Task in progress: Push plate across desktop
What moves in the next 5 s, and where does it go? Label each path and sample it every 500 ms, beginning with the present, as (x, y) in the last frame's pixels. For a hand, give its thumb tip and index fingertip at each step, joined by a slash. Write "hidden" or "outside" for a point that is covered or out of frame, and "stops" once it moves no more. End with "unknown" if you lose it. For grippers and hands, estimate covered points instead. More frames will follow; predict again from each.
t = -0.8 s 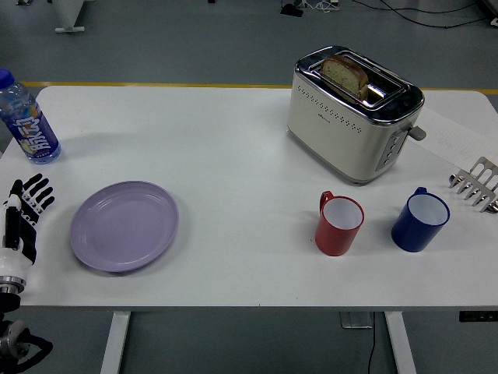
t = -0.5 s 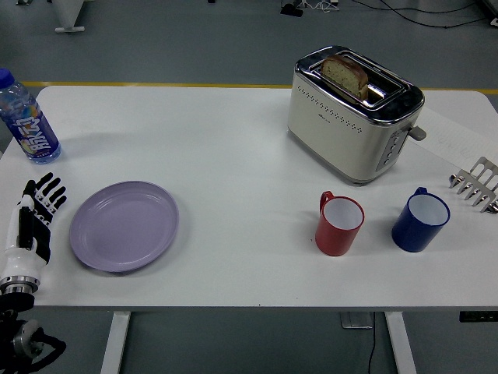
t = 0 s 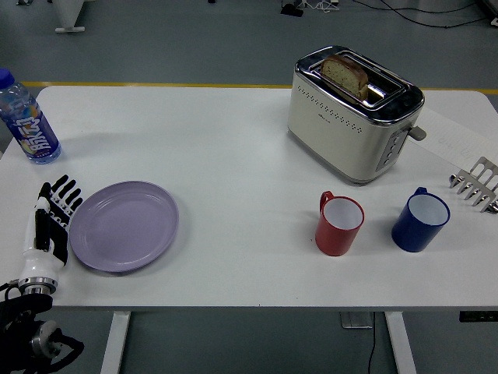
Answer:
purple plate: (124, 227) (132, 226) (146, 227) (160, 229) (176, 232) (198, 238) (221, 249) (231, 254) stops
black and white robot hand: (47, 184)/(66, 176) (61, 187)/(81, 178) (74, 185)/(93, 177) (88, 184)/(107, 176) (107, 185)/(126, 177) (132, 189)/(152, 181) (158, 194)/(178, 187) (163, 195)/(184, 187) (107, 178)/(128, 170) (8, 150)/(28, 141) (0, 149)/(4, 140)

